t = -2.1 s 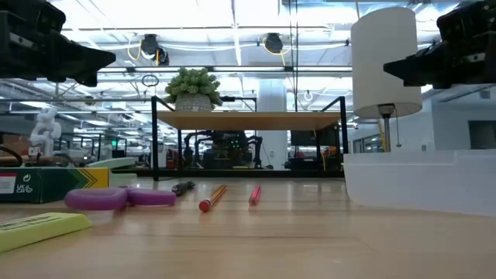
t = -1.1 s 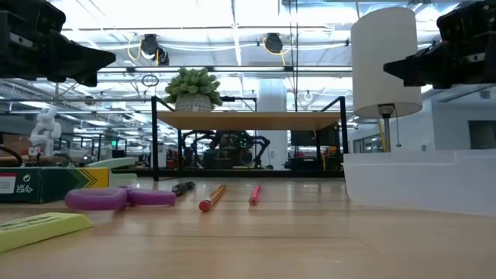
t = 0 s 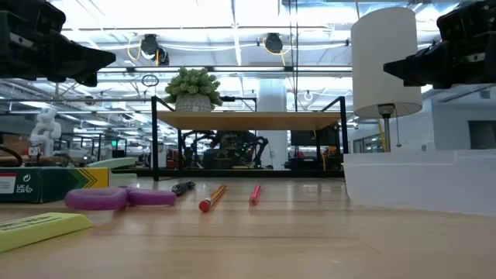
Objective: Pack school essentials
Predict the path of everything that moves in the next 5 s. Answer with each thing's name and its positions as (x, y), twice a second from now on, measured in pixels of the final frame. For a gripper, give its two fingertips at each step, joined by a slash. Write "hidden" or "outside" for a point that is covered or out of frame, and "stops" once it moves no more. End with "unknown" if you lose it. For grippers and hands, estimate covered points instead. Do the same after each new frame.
robot's left gripper: (115, 57)/(114, 57) (115, 57)/(114, 57) (115, 57)/(114, 57) (115, 57)/(114, 57) (115, 57)/(114, 57) (115, 57)/(114, 57) (115, 57)/(114, 57) (115, 57)/(114, 57) (115, 57)/(115, 57) (124, 18)/(124, 17) outside
robot's right gripper: (387, 79)/(387, 79) (387, 79)/(387, 79) (387, 79)/(387, 79) (387, 79)/(387, 79) (387, 76)/(387, 76) (383, 37)/(383, 37) outside (353, 22)/(353, 22) (349, 25)/(349, 25) (350, 40)/(350, 40) (349, 37)/(349, 37)

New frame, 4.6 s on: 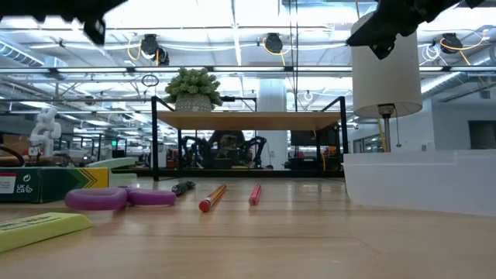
robot's left gripper: outside outside (182, 13)/(182, 13) (198, 60)/(199, 59) (201, 69)/(201, 69) (201, 69)/(201, 69) (196, 102)/(200, 98) (192, 120)/(206, 110) (169, 166)/(188, 160) (177, 182)/(196, 177) (172, 197)/(190, 194)
robot's right gripper: (350, 39)/(350, 39) (349, 37)/(349, 37) (349, 37)/(349, 37) (341, 36)/(341, 36) (328, 47)/(328, 47) (312, 64)/(312, 64) (310, 65)/(310, 65) (317, 68)/(317, 68) stops

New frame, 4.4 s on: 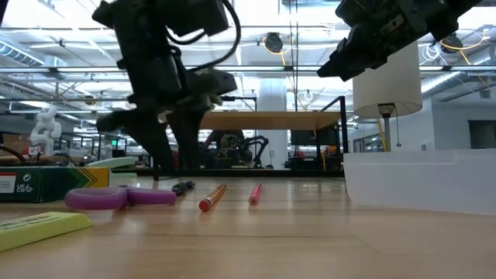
black pen: (183, 188) (179, 187) (175, 187) (176, 185) (184, 164) (212, 77) hidden hidden hidden hidden hidden
robot's left gripper: (175, 176)/(194, 172) (171, 196)/(191, 193) (171, 197)/(180, 197) (175, 192)/(180, 191) (190, 159)/(194, 158) (223, 76)/(226, 74) (266, 5)/(269, 0) outside outside outside outside
robot's right gripper: (318, 71)/(318, 71) (317, 70)/(317, 70) (317, 68)/(317, 68) (317, 68)/(317, 68) (317, 69)/(317, 69) (312, 60)/(312, 60) (307, 38)/(307, 38) (310, 12)/(306, 18) outside outside/(305, 2) outside

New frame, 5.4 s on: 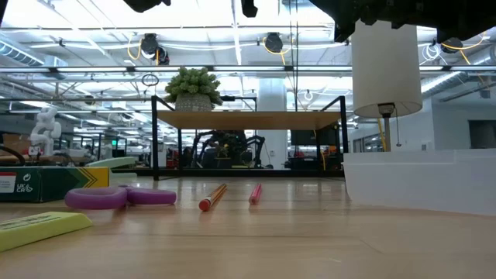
black pen: hidden hidden hidden hidden hidden (391, 17) (442, 53) (465, 102) (473, 125) hidden hidden
robot's right gripper: outside outside outside outside outside (414, 25)/(413, 30) outside outside outside outside outside

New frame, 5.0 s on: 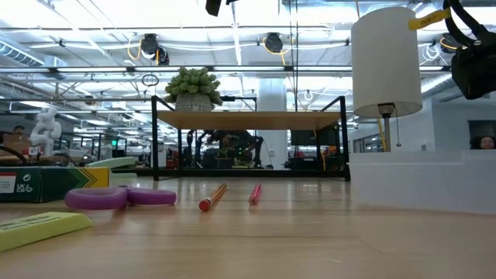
pink pencil: (255, 195) (255, 195) (255, 195) (255, 195) (255, 195) (255, 195) (256, 195) (257, 195) (259, 195) (264, 194) (266, 194)
purple scissors: (120, 198) (120, 198) (120, 198) (120, 198) (120, 198) (120, 198) (120, 197) (119, 197) (118, 197) (105, 196) (105, 195)
robot's left gripper: outside outside (261, 39)/(272, 21) (233, 68)/(247, 51) (239, 105)/(261, 99) (209, 147)/(235, 147) (204, 176)/(234, 175) (199, 194)/(229, 196) (208, 196)/(217, 197) (206, 197)/(210, 198) (207, 192)/(210, 193)
robot's right gripper: outside outside outside (421, 55)/(410, 61) (409, 47)/(397, 53) (400, 47)/(388, 53) (395, 49)/(384, 54) (381, 53)/(372, 58) stops

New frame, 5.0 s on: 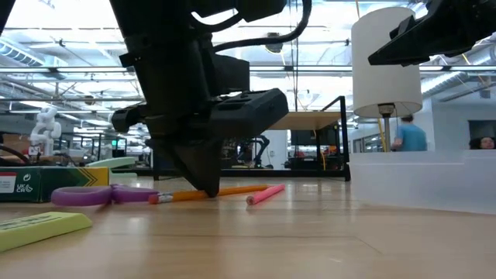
orange pencil with eraser: (211, 193) (221, 165) (233, 133) (248, 98) (263, 70) (282, 60) (288, 59) (288, 59) (292, 65) (321, 70) (393, 71)
purple scissors: (105, 195) (97, 194) stops
robot's left gripper: (207, 192)/(210, 193) (215, 166)/(218, 166) (232, 109)/(234, 109) (239, 75)/(240, 74) (251, 69)/(252, 69) (267, 59)/(267, 59) (269, 62)/(270, 62) (270, 62)/(270, 61) (270, 55)/(273, 53) (249, 29)/(253, 27) (236, 34)/(243, 33)
robot's right gripper: (379, 55)/(370, 60) (379, 57)/(371, 61) (379, 57)/(371, 61) (376, 45)/(367, 50) (360, 22)/(350, 31) (342, 35)/(333, 44) (336, 54)/(330, 58) (333, 55)/(332, 56) (334, 57)/(333, 58) (366, 57)/(365, 58) (462, 35)/(459, 38)

